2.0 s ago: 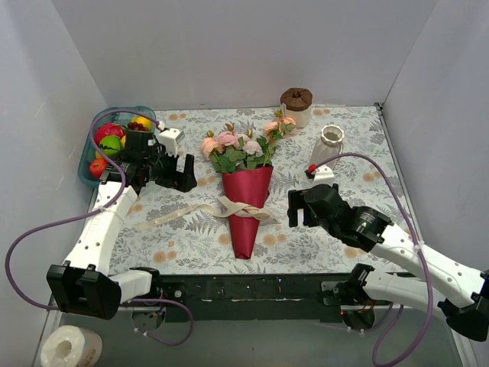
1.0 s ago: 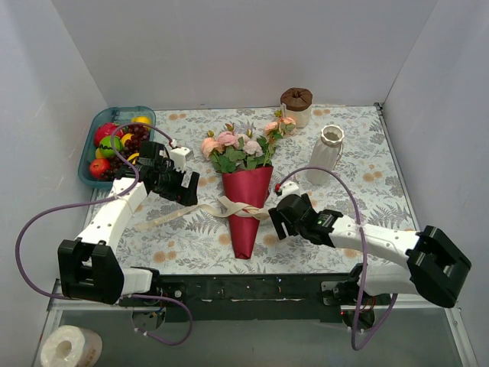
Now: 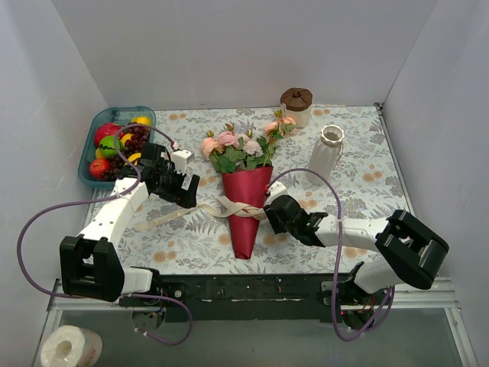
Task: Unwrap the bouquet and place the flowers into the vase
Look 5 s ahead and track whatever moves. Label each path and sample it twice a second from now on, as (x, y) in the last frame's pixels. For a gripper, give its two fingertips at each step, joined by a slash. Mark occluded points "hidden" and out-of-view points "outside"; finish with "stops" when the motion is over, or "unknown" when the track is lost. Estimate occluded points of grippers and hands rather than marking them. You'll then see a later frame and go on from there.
cream ribbon: (219, 211) (219, 211) (220, 211) (224, 208) (236, 201) (235, 210) (234, 216) stops
robot's left gripper: (174, 195)/(196, 204) (175, 202)/(196, 212) (186, 203)/(199, 212) (193, 206)/(194, 206) (185, 173)/(186, 174) (111, 163)/(113, 163) (124, 139)/(153, 147) (213, 164)/(227, 178) (231, 169)/(240, 182) (232, 177)/(236, 183) (235, 177)/(236, 178)
robot's right gripper: (273, 220)/(283, 215) (277, 216)/(277, 216) (279, 215)/(279, 215) (286, 211)/(286, 211) (311, 196)/(311, 196) (365, 187)/(365, 187) (367, 177)/(397, 188) (350, 166)/(381, 172) (347, 170)/(376, 173) (345, 171)/(372, 172) (342, 171)/(369, 172)

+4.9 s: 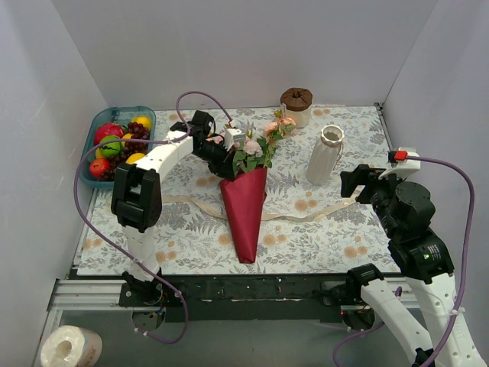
red and brown wrapping paper: (244, 210) (240, 206) (246, 207) (259, 219) (261, 228) stops
pale pink rose stem: (247, 168) hidden hidden (237, 168) stops
robot's left gripper: (235, 179)/(235, 180) (246, 153)/(247, 155) (256, 153)/(269, 173) (221, 177)/(236, 196) (261, 162)/(267, 185) (265, 176)/(267, 197) (265, 179)/(267, 198) (263, 190)/(263, 191) (242, 156)/(242, 158) (191, 144)/(195, 152) (203, 139)/(208, 146)
robot's right gripper: (342, 171)/(370, 172) (342, 171)/(369, 172) (343, 171)/(372, 172) (344, 172)/(372, 172) (345, 174)/(374, 175) (342, 175)/(370, 175) (339, 176)/(365, 175) (338, 176)/(364, 175) (335, 176)/(360, 174) (322, 178)/(345, 175) (255, 195)/(276, 187)

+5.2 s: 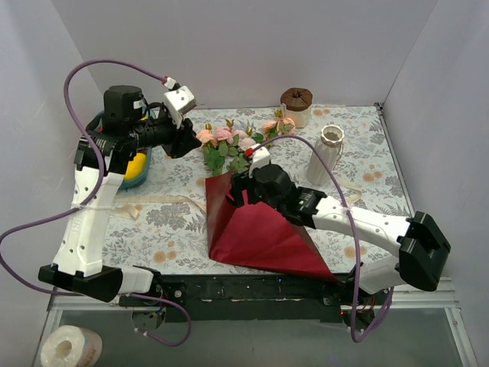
red and brown wrapping paper: (260, 228) (254, 227) (248, 225) (242, 224) (241, 224) (241, 224) (244, 225) stops
robot's left gripper: (197, 134)/(202, 142) (175, 109)/(198, 126) (172, 103)/(201, 122) (201, 145)/(220, 159) (205, 177)/(216, 189) (204, 190)/(215, 202) (211, 200)/(214, 205) (214, 199)/(215, 200) (203, 222)/(202, 223) (194, 231)/(194, 233) (187, 232)/(185, 242)
robot's right gripper: (231, 191)/(251, 181) (186, 200)/(205, 188) (177, 192)/(200, 178) (265, 161)/(293, 152) (279, 176)/(306, 167) (281, 176)/(308, 168) (281, 177)/(307, 170) (280, 177)/(306, 170) (279, 172)/(305, 165) (262, 183)/(286, 174) (248, 208)/(269, 197)

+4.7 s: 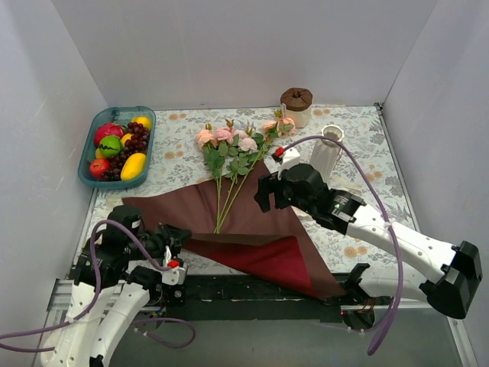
robot's left gripper: (191, 231)/(190, 235) (177, 191)/(186, 215) (185, 149)/(206, 176) (196, 174)/(213, 191) (199, 195)/(214, 207) (204, 199)/(215, 212) (210, 197)/(214, 202) (211, 197)/(212, 198) (206, 207)/(206, 208) (205, 212)/(205, 214) (205, 213)/(206, 214)
robot's right gripper: (255, 196)/(277, 187) (239, 220)/(259, 207) (232, 245)/(250, 230) (241, 213)/(261, 201) (246, 216)/(265, 205) (249, 212)/(269, 202) (255, 205)/(276, 195) (262, 200)/(283, 190) (262, 208)/(280, 189) (263, 220)/(274, 195) (261, 233)/(269, 207)

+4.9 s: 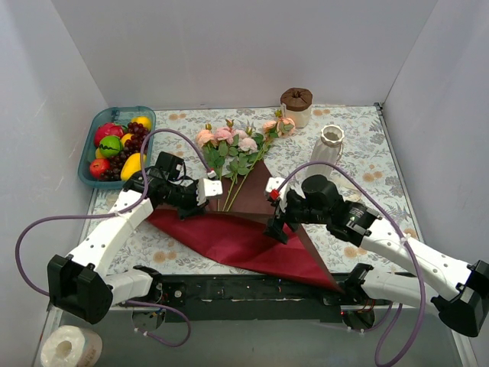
red and brown wrapping paper: (246, 227) (246, 227) (246, 228) (244, 228) (240, 236) (235, 248) (231, 258) (229, 261) stops
robot's left gripper: (205, 213)/(205, 214) (205, 213)/(205, 215) (205, 211)/(205, 213) (190, 139)/(210, 160) (204, 176)/(216, 196) (213, 218)/(208, 246) (213, 216)/(206, 247) (194, 185)/(209, 199) (193, 181)/(210, 191) (188, 180)/(208, 190) (188, 182)/(208, 191)
robot's right gripper: (262, 232)/(270, 206) (262, 228)/(271, 204) (265, 212)/(265, 211) (250, 212)/(250, 212) (222, 299)/(221, 287) (222, 263)/(226, 227) (245, 194)/(264, 184) (243, 178)/(256, 175) (243, 183)/(254, 183) stops

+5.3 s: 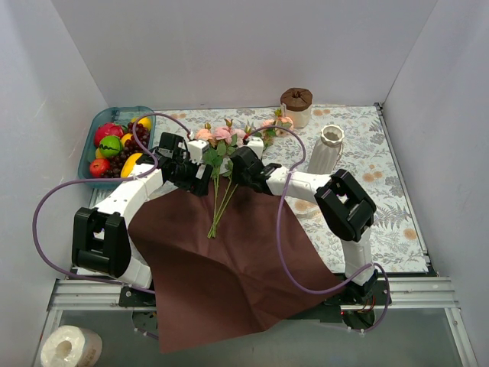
peach rose stem: (253, 159) (253, 159) (253, 159) (257, 145) (260, 130) (287, 64) (361, 23) (356, 33) (345, 53) (345, 81) (355, 112)
robot's left gripper: (188, 183)/(208, 193) (187, 184)/(207, 194) (187, 185)/(207, 195) (187, 192)/(202, 200) (185, 203)/(197, 209) (186, 200)/(199, 206) (189, 192)/(201, 198) (187, 189)/(200, 195) (180, 184)/(198, 190) stops
robot's right gripper: (236, 176)/(248, 177) (239, 178)/(250, 179) (240, 179)/(250, 179) (255, 183)/(255, 183) (263, 171)/(263, 171) (283, 86)/(283, 86) (363, 30)/(363, 30) (353, 49)/(353, 49) (341, 74)/(341, 74) (342, 98)/(342, 98) (332, 90)/(358, 88)

